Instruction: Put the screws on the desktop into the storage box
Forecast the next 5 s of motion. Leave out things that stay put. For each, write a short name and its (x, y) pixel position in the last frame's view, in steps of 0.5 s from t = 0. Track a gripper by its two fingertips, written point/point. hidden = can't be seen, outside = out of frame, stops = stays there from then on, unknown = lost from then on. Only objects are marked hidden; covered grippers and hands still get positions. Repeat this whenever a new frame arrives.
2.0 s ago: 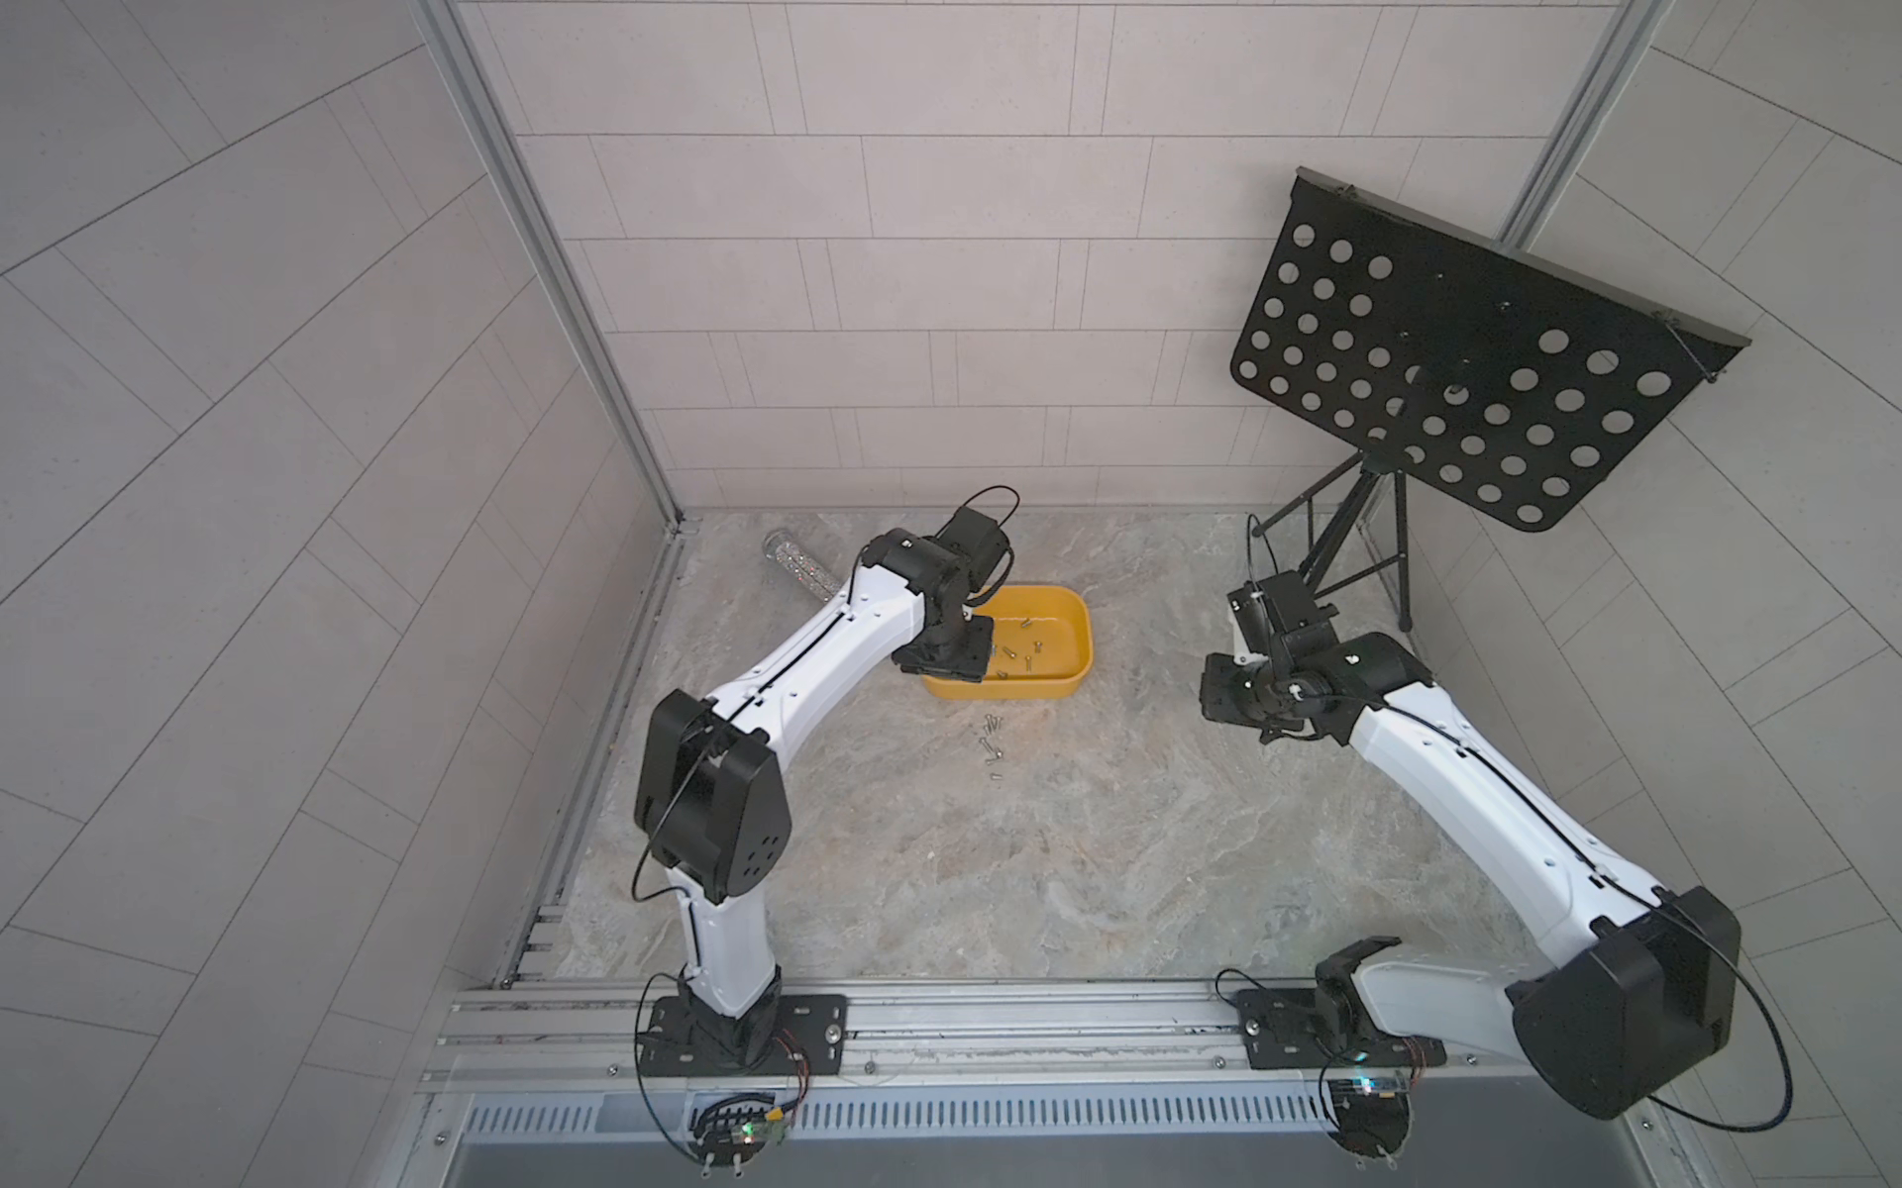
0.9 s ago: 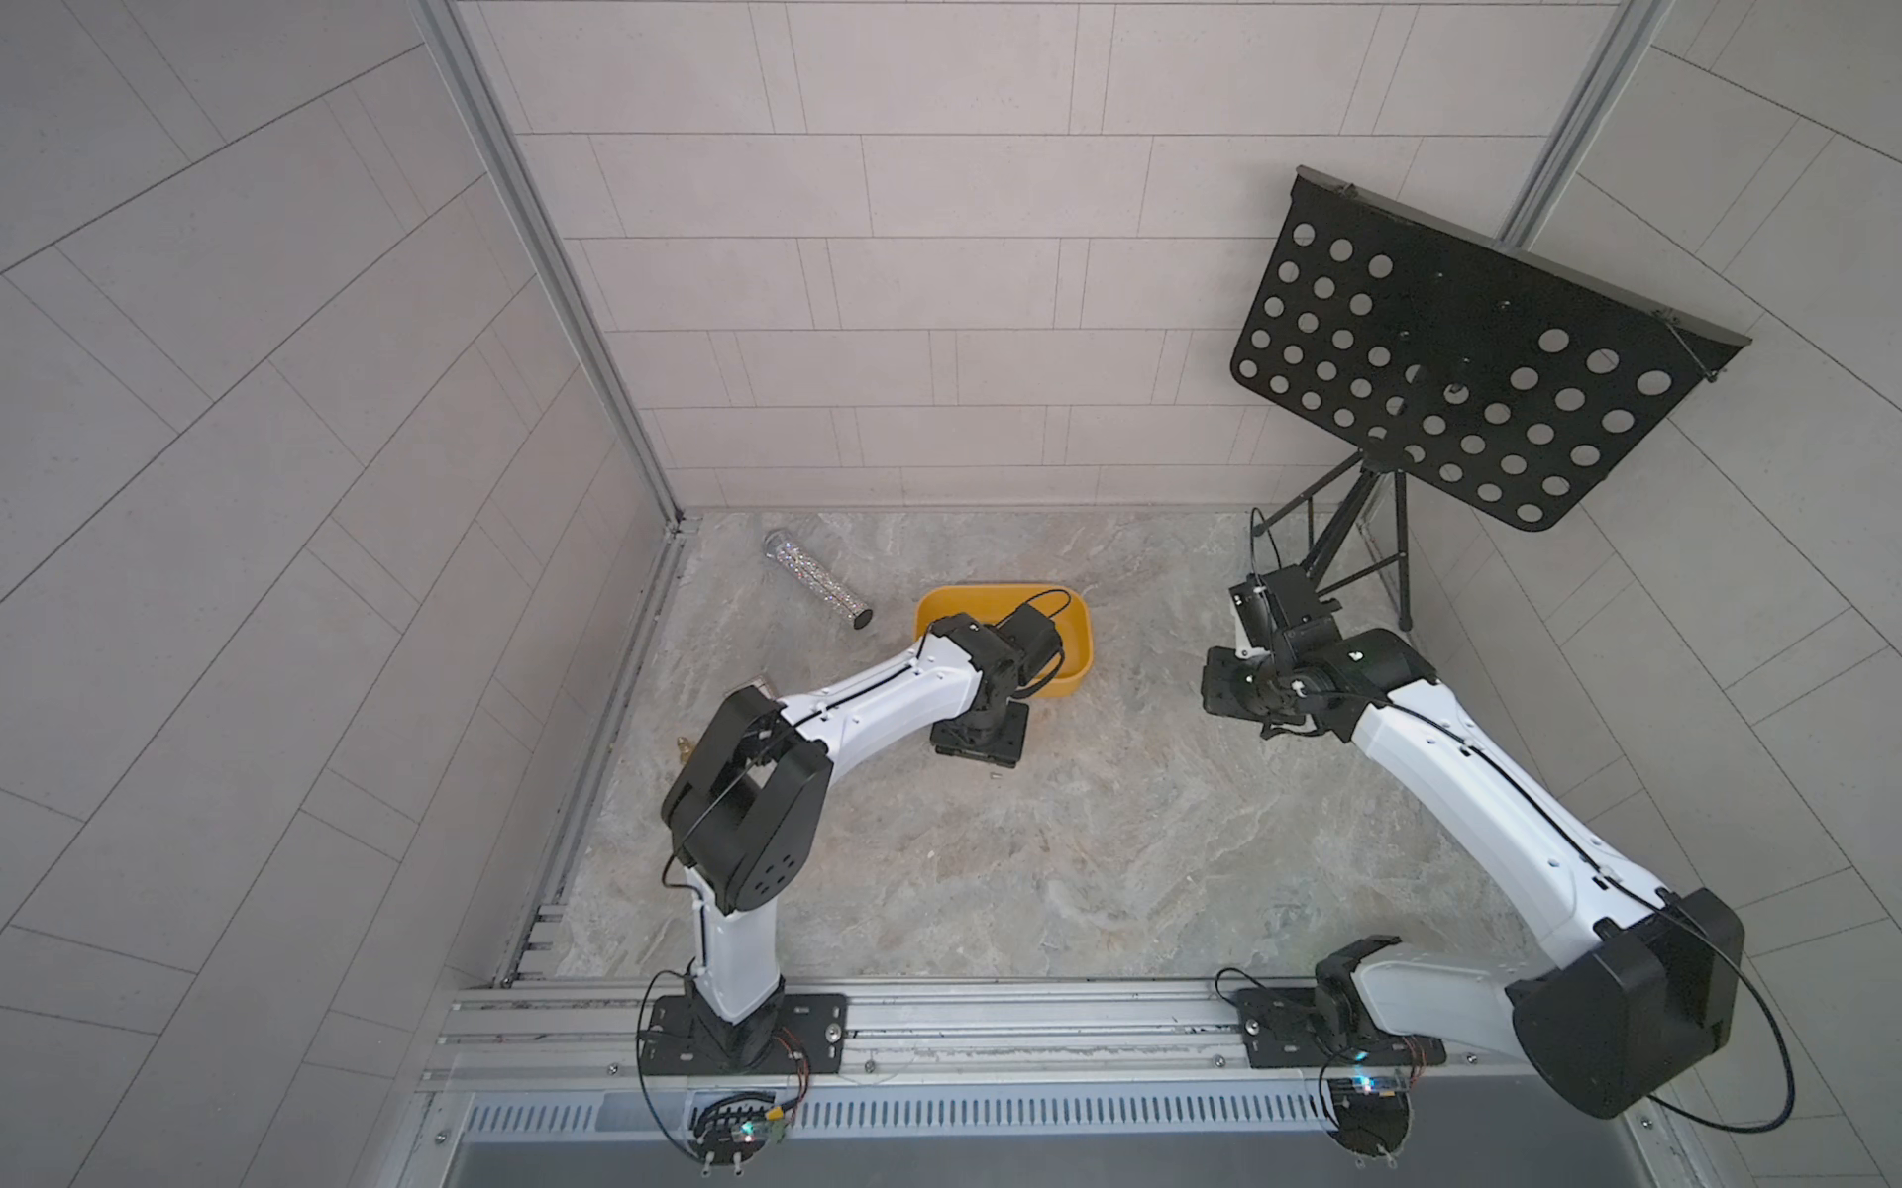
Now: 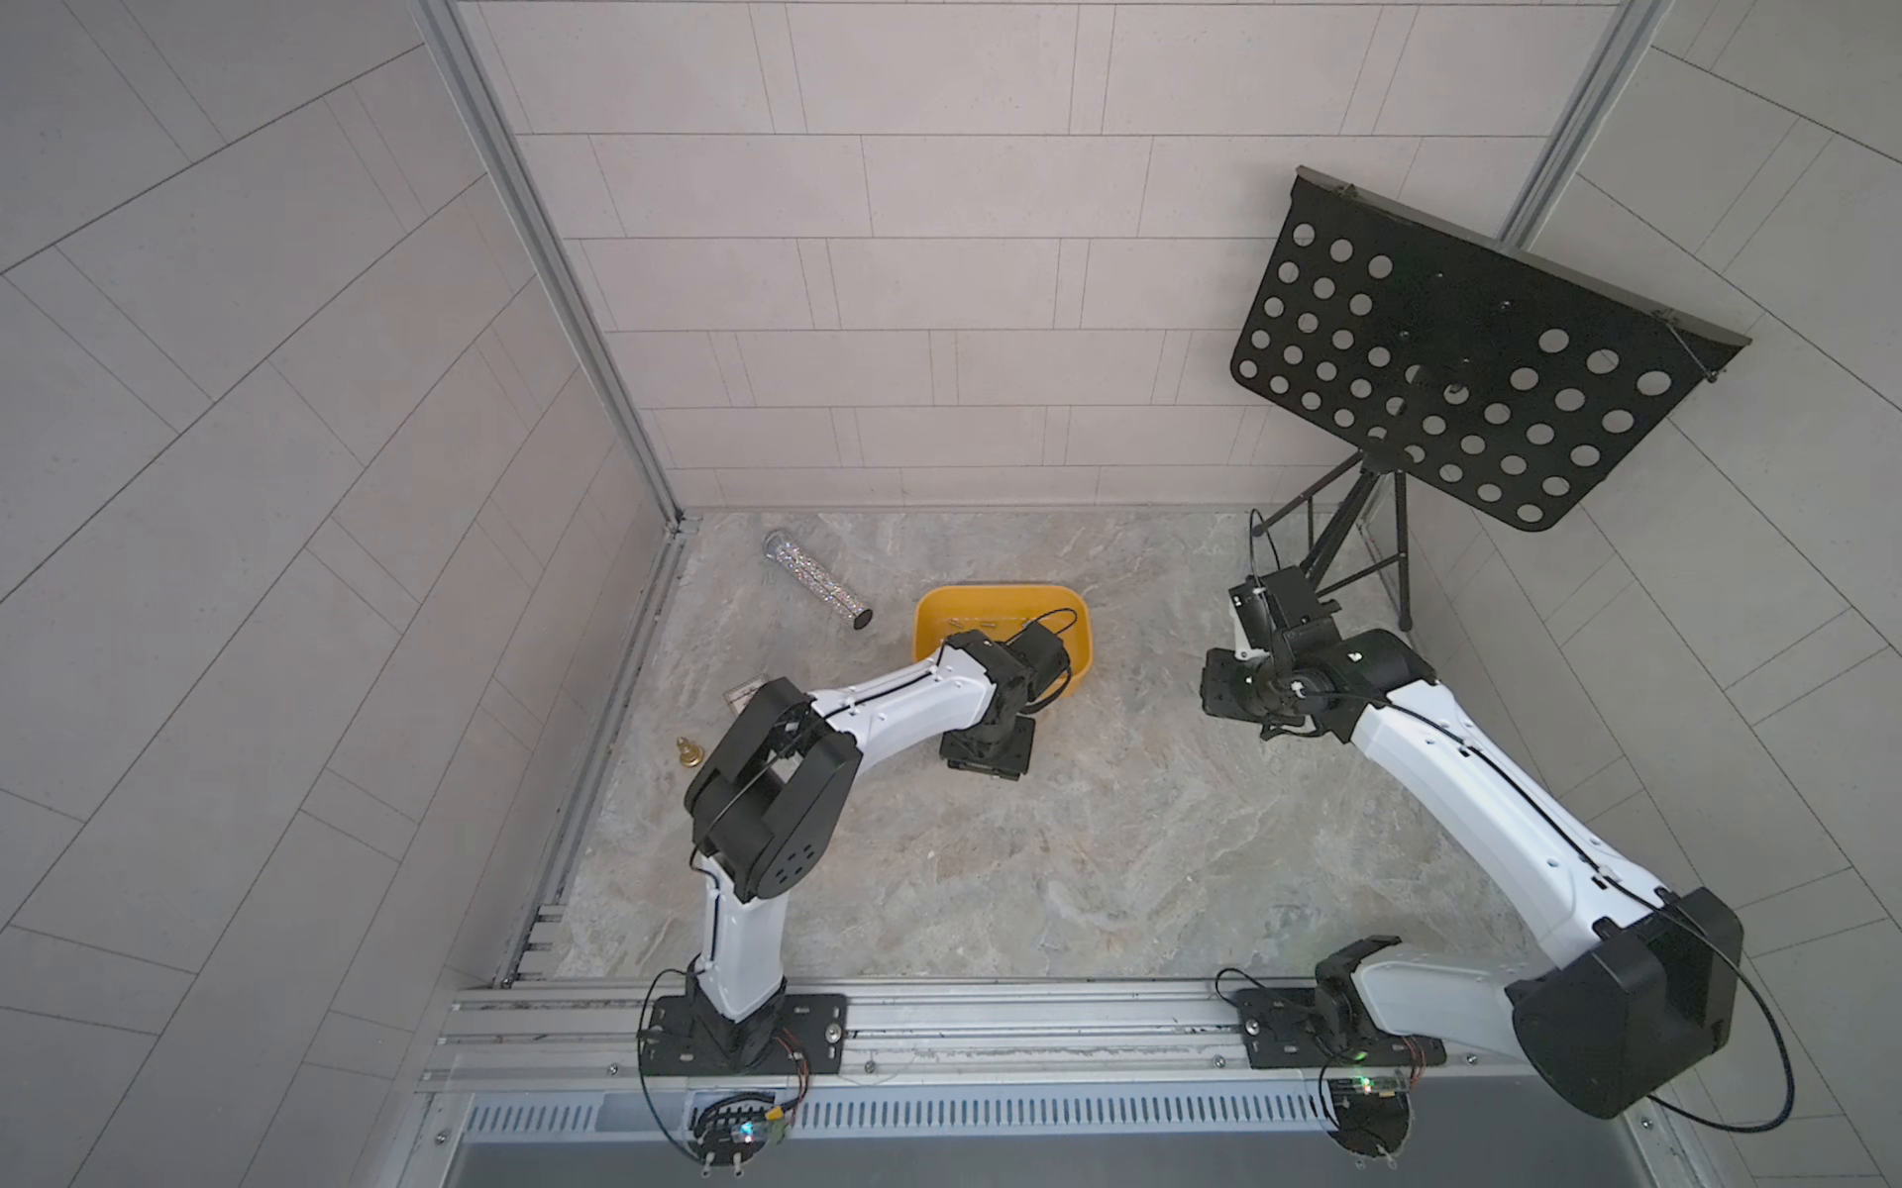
left gripper: (978, 751)/(1002, 754) (984, 757)/(1007, 760) (991, 758)/(1009, 761) (997, 760)/(1010, 763) (1002, 760)/(1010, 763) (1000, 753)/(1009, 756) (996, 734)/(1005, 737) (990, 667)/(999, 669) (977, 643)/(986, 644) (967, 642)/(983, 644) (943, 628)/(964, 630)

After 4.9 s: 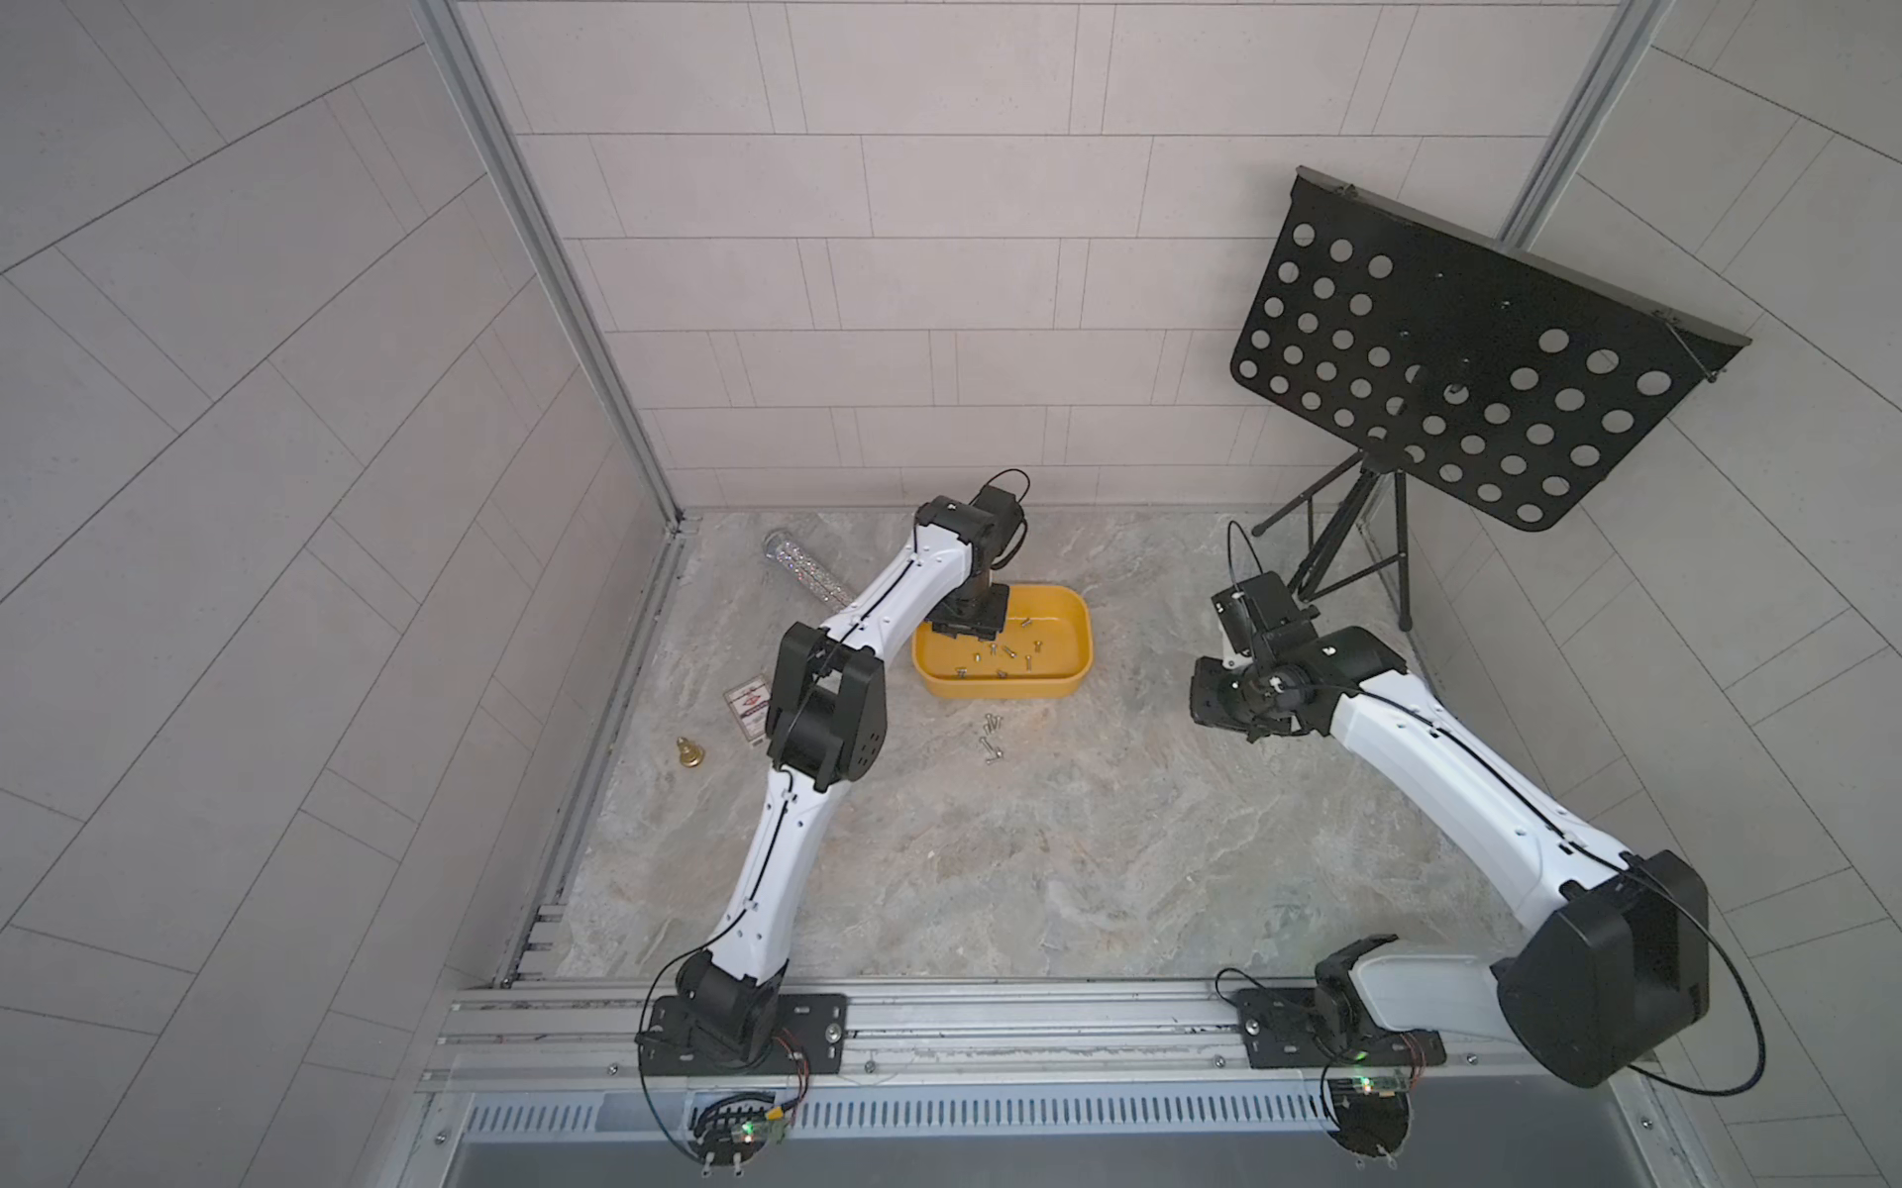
left gripper: (960, 630)/(981, 633) (874, 621)/(898, 621) (816, 686)/(840, 684) (783, 728)/(807, 725) stops
right gripper: (1209, 713)/(1233, 719) (1195, 704)/(1218, 707) (1137, 726)/(1161, 725) (1081, 742)/(1105, 738) (1031, 745)/(1055, 740) (1007, 745)/(1031, 740) (999, 742)/(1019, 737) stops

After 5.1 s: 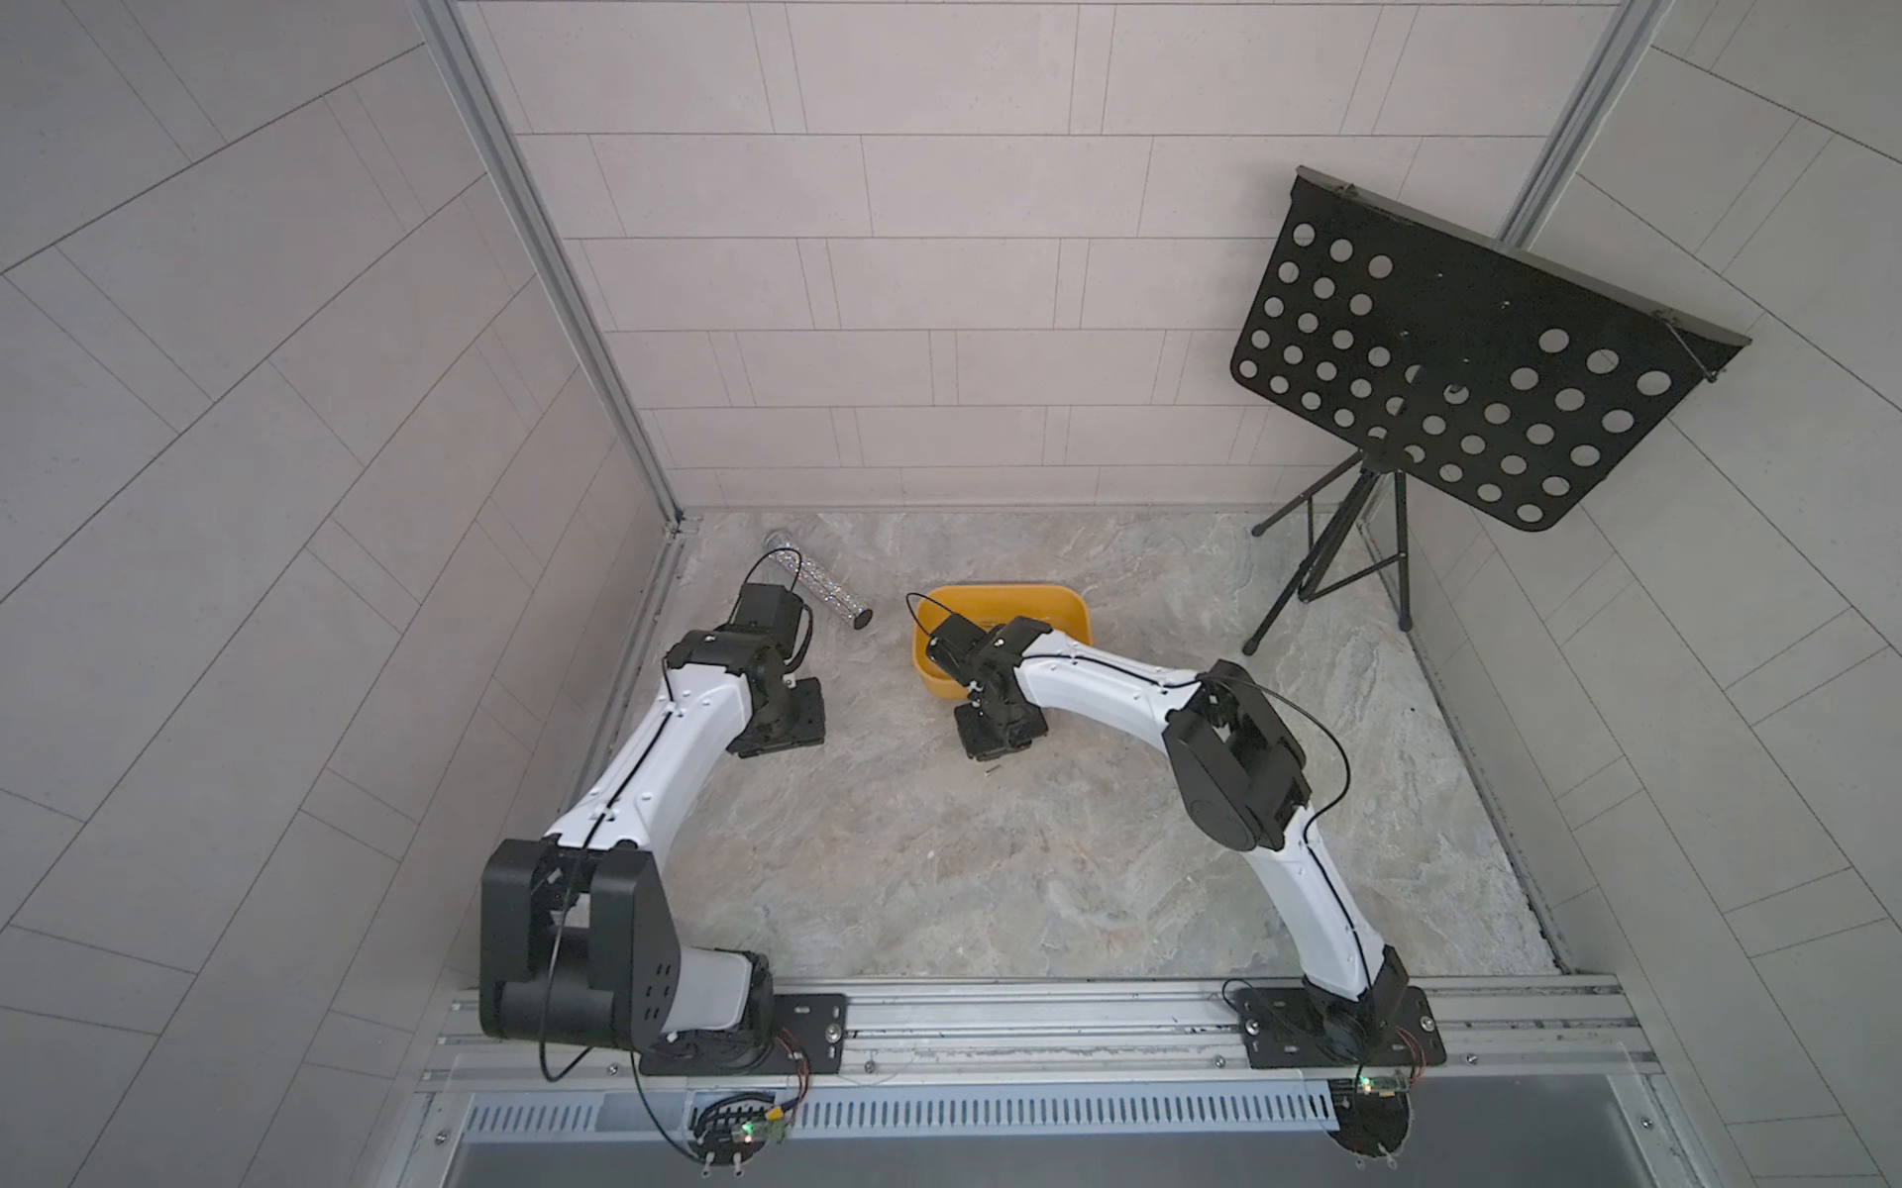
right gripper: (996, 740)/(1007, 734) (999, 740)/(1007, 737) (1011, 735)/(1025, 730) (1018, 730)/(1039, 724) (1005, 759)/(1026, 750) (996, 766)/(1016, 757) (993, 760)/(1013, 754) (1002, 757)/(1013, 752) (1005, 754)/(1014, 751) (1018, 705)/(1027, 702) (1030, 656)/(1039, 653)

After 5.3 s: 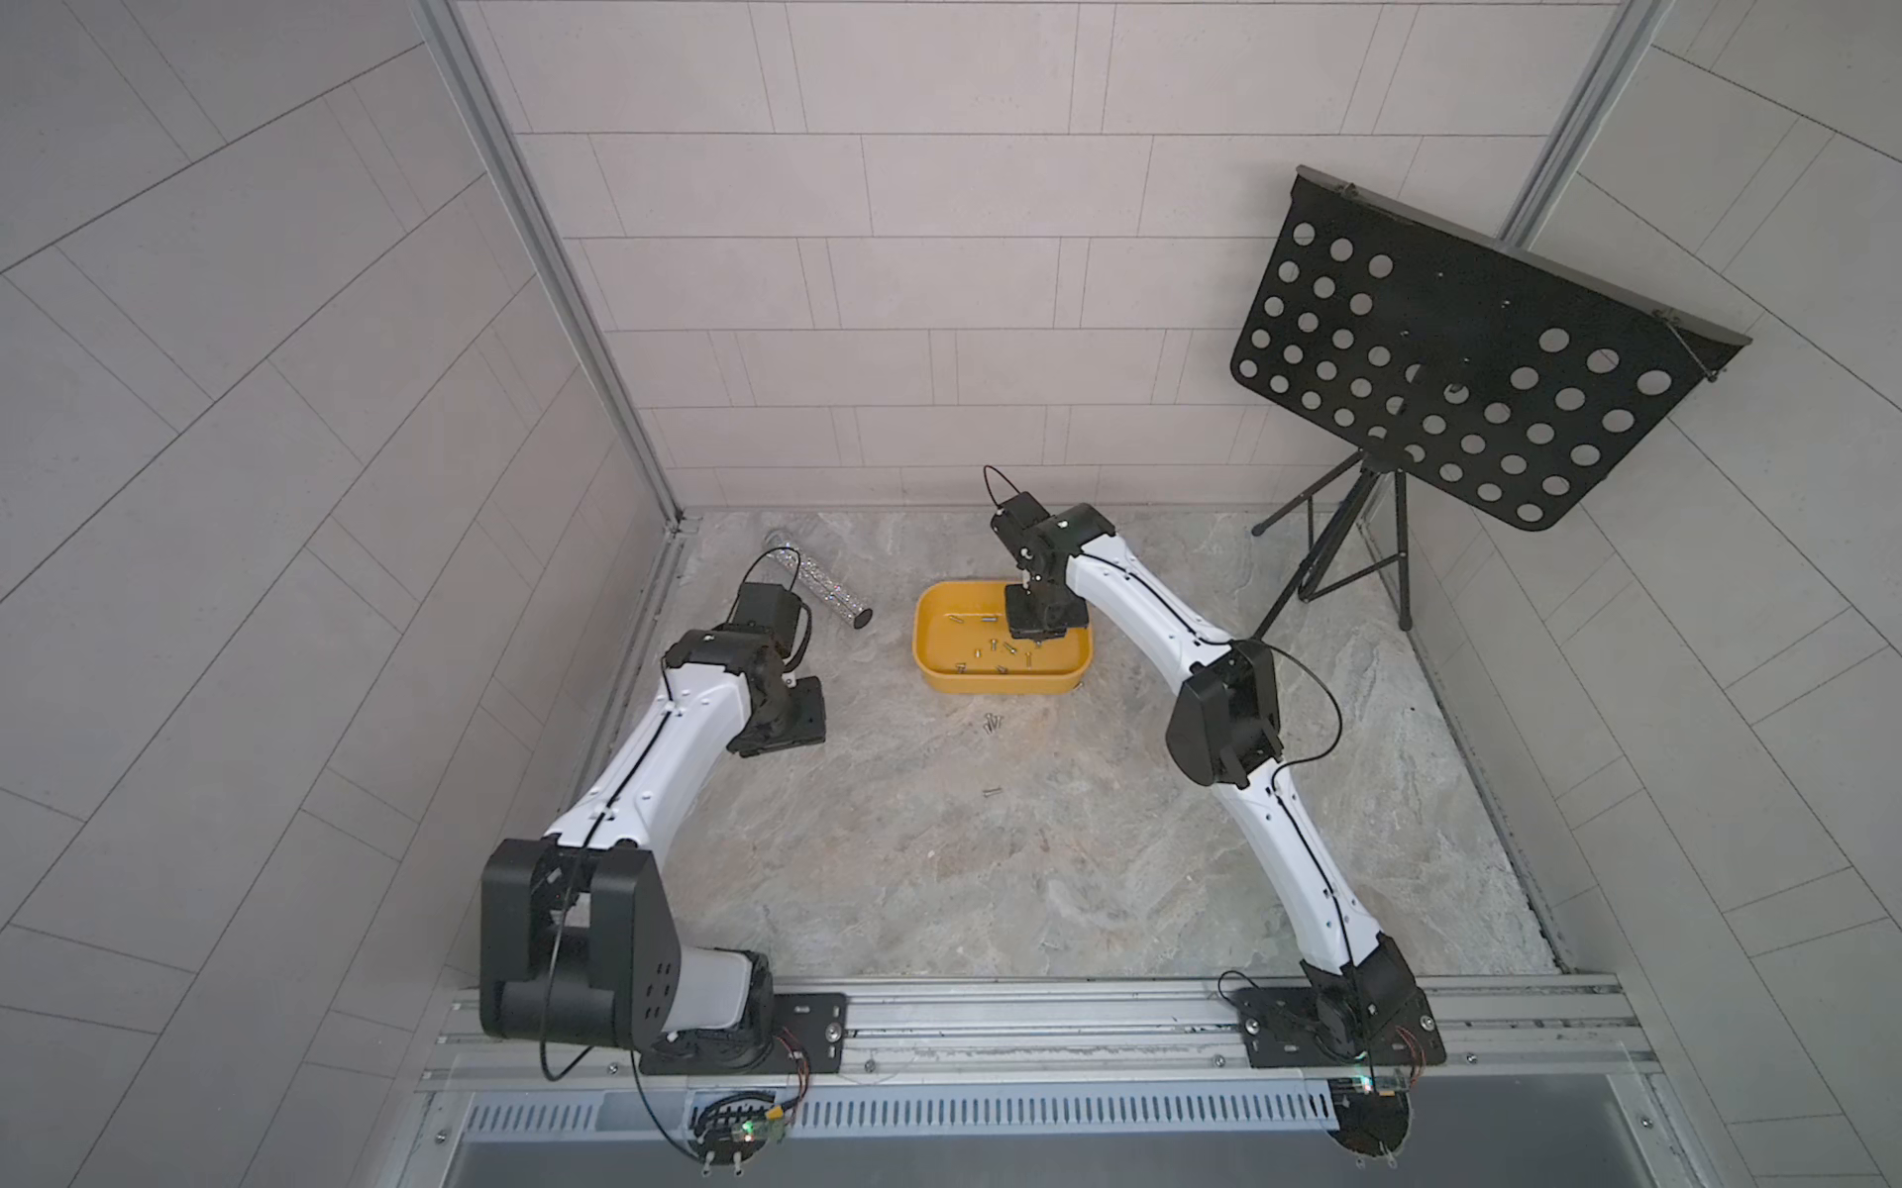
left gripper: (782, 734)/(805, 731) (786, 737)/(810, 734) (832, 748)/(856, 748) (893, 748)/(915, 753) (954, 748)/(975, 757) (966, 754)/(987, 763) (978, 759)/(999, 768) (985, 764)/(1002, 772) (991, 768)/(1002, 775) (995, 742)/(1004, 748) (999, 708)/(1008, 713)
right gripper: (1037, 630)/(1046, 627) (1055, 622)/(1074, 619) (1135, 615)/(1156, 615) (1175, 636)/(1196, 639) (1216, 656)/(1236, 662) stops

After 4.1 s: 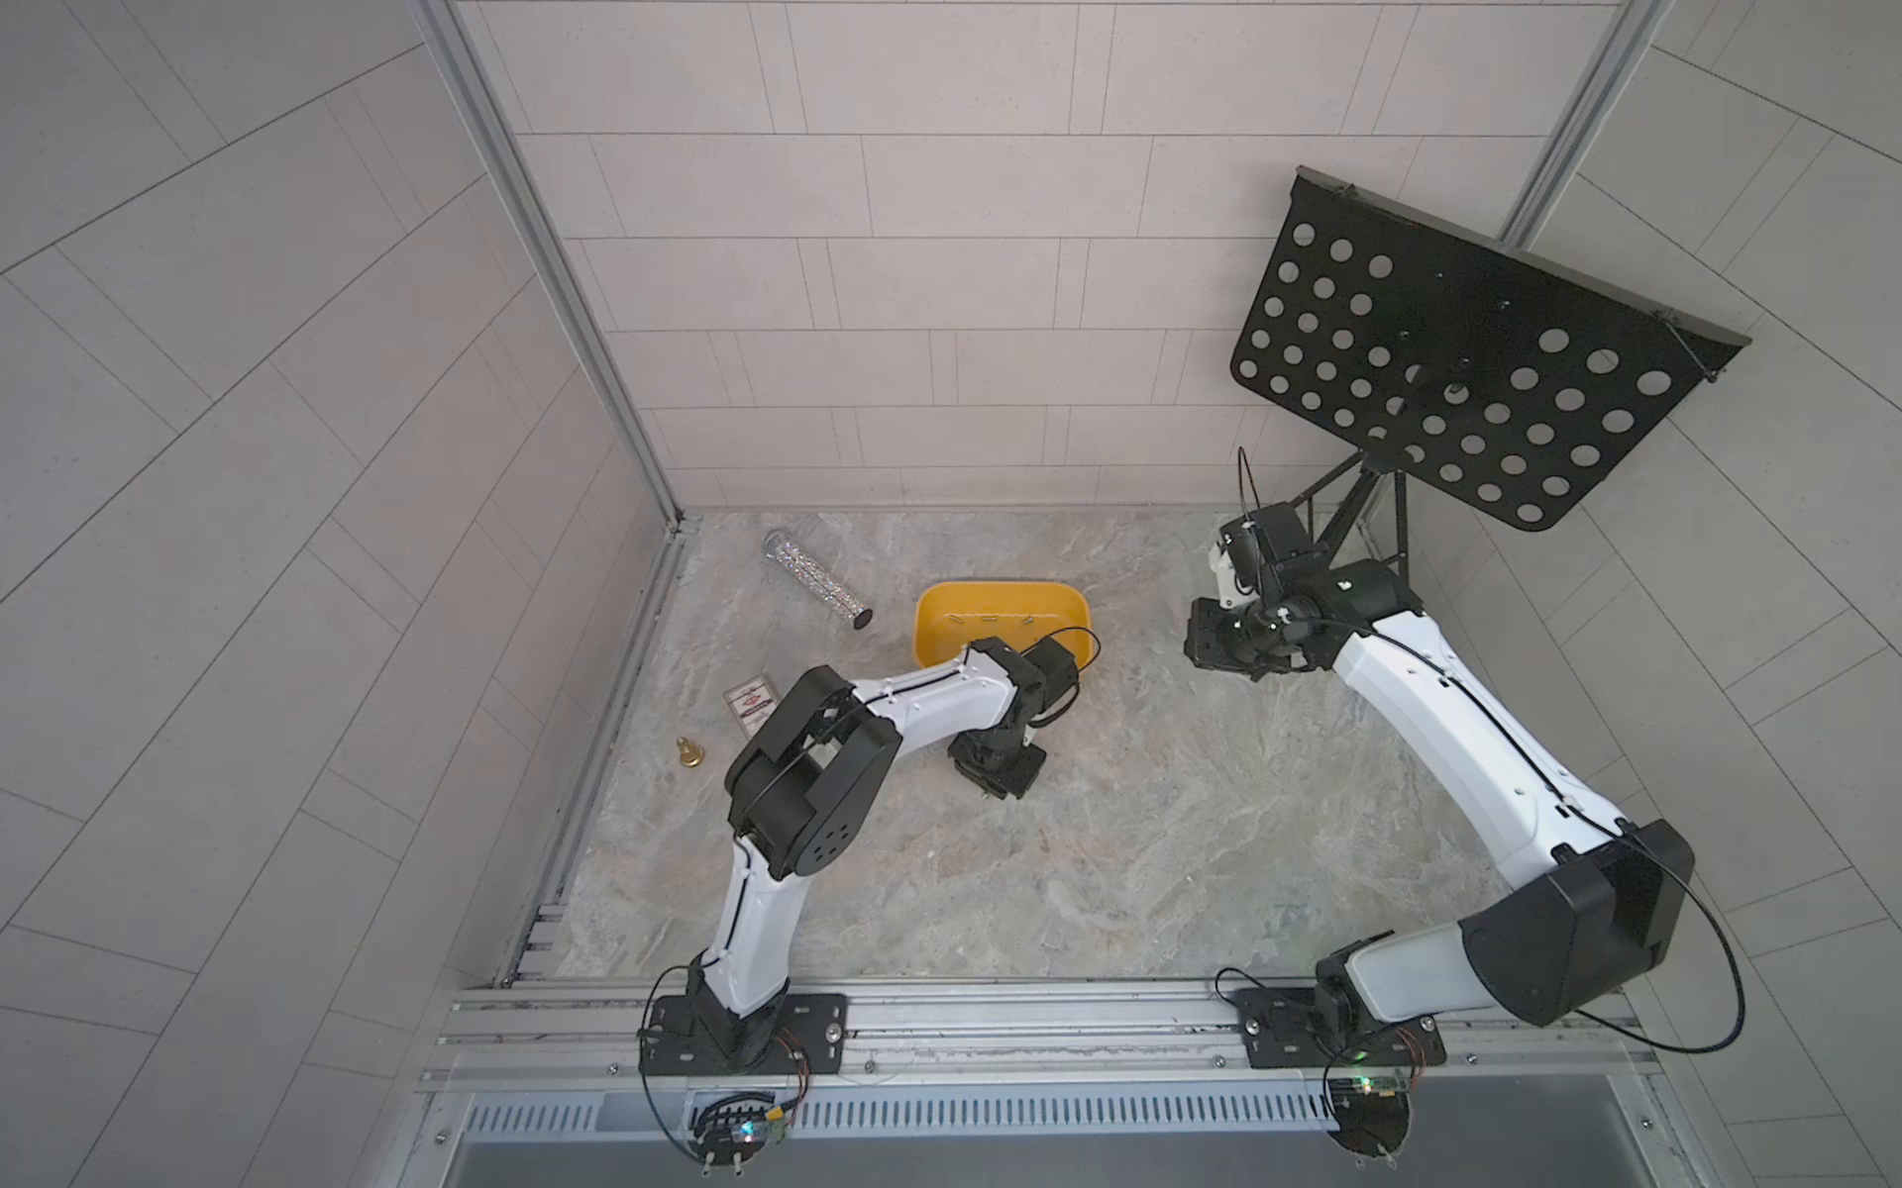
left gripper: (993, 769)/(1002, 775) (996, 735)/(1005, 741) (1000, 701)/(1008, 707) (1002, 655)/(1010, 661) (990, 630)/(999, 636) (984, 627)/(996, 633) (972, 627)/(993, 636) (942, 600)/(963, 609) (864, 650)/(888, 655) (827, 709)/(851, 712) (833, 719)/(857, 722)
right gripper: (1209, 656)/(1230, 662) (1209, 656)/(1230, 662) (1209, 656)/(1230, 662) (1209, 656)/(1230, 662) (1207, 659)/(1227, 668) (1207, 659)/(1227, 668) (1207, 659)/(1227, 668) (1204, 659)/(1225, 668) (1166, 685)/(1186, 691) (1115, 689)/(1136, 694) (1093, 675)/(1114, 678)

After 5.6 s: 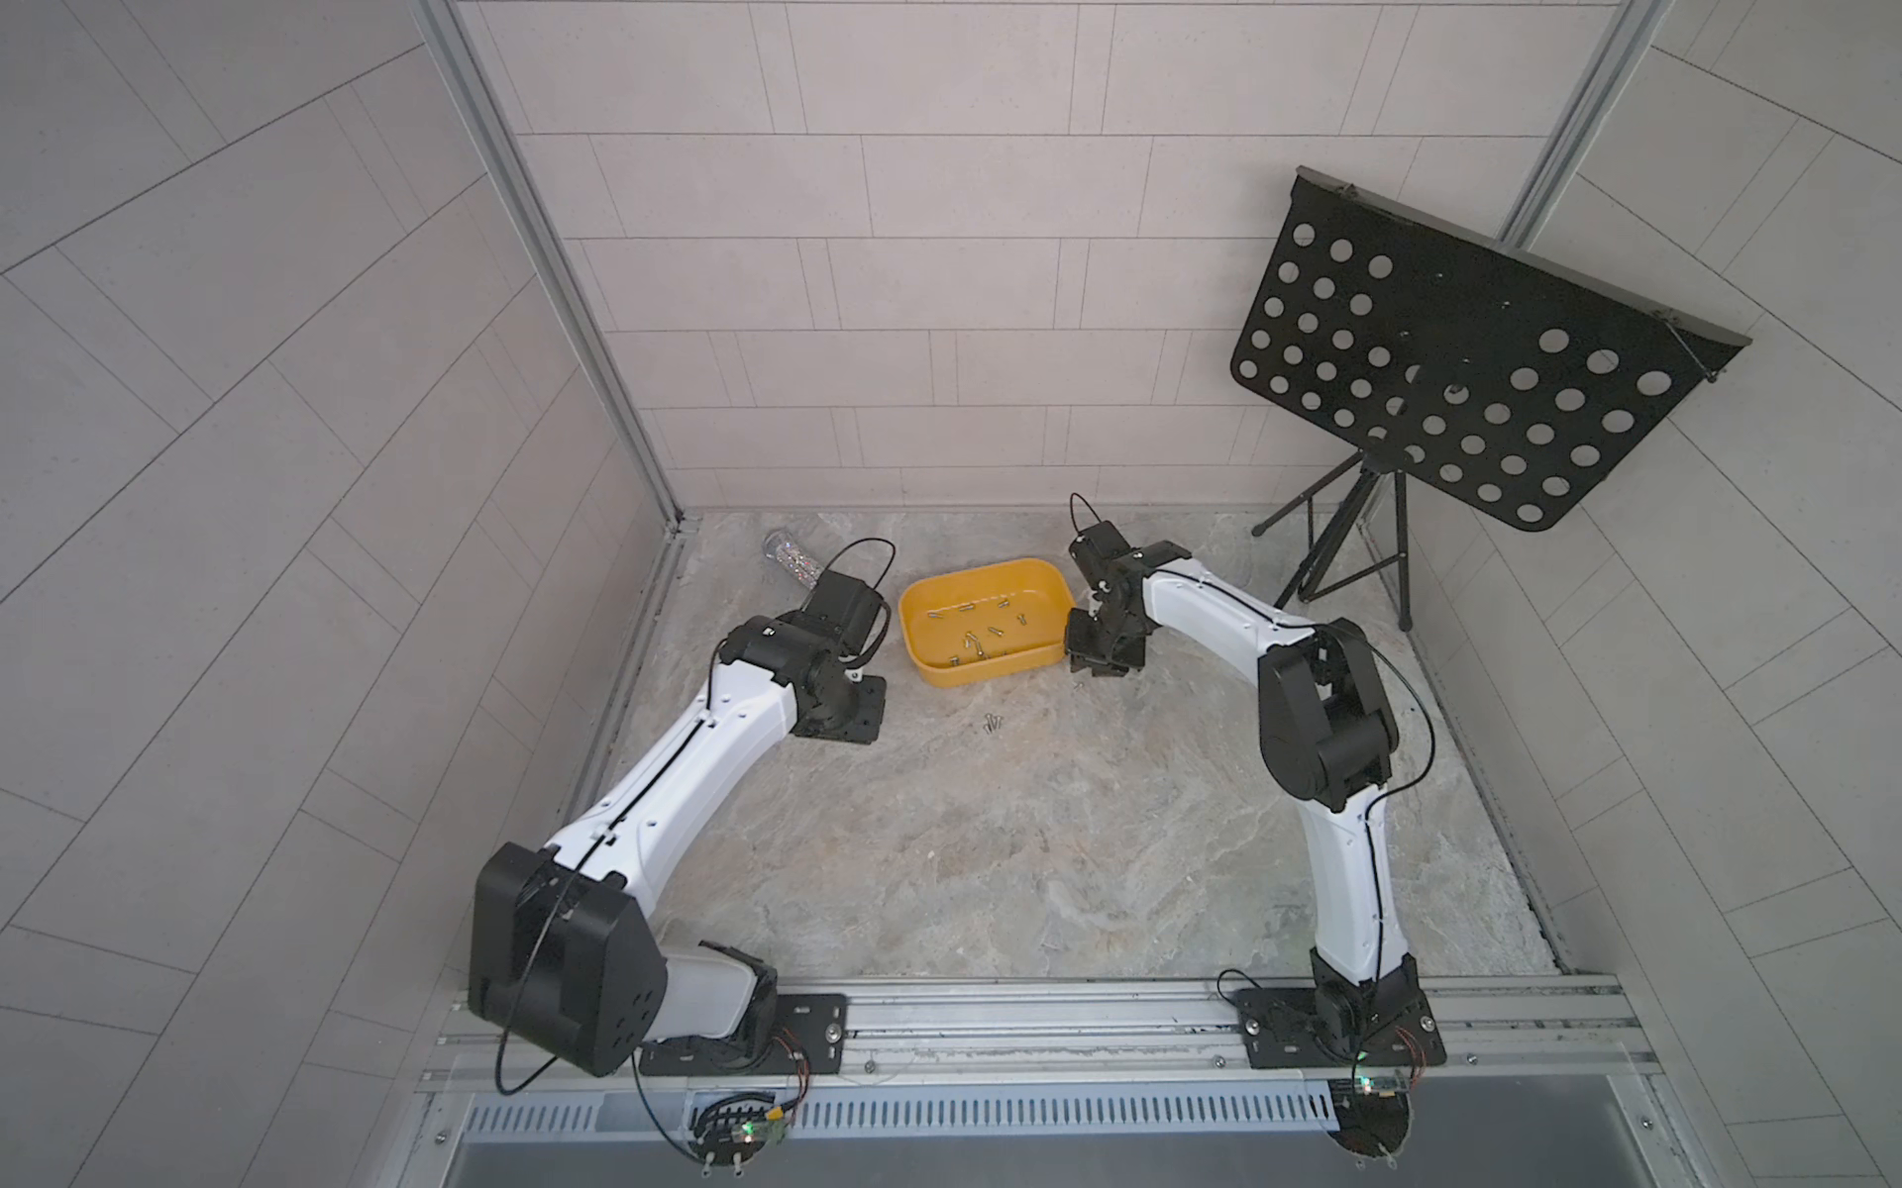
right gripper: (1088, 662)/(1108, 662) (1093, 670)/(1113, 667) (1084, 664)/(1105, 661) (1080, 670)/(1100, 667) (1081, 676)/(1102, 673) (1089, 696)/(1107, 693) (1091, 701)/(1104, 698) (1091, 699)/(1100, 696) (1097, 691)/(1106, 688) (1110, 659)/(1119, 656) (1100, 609)/(1108, 609)

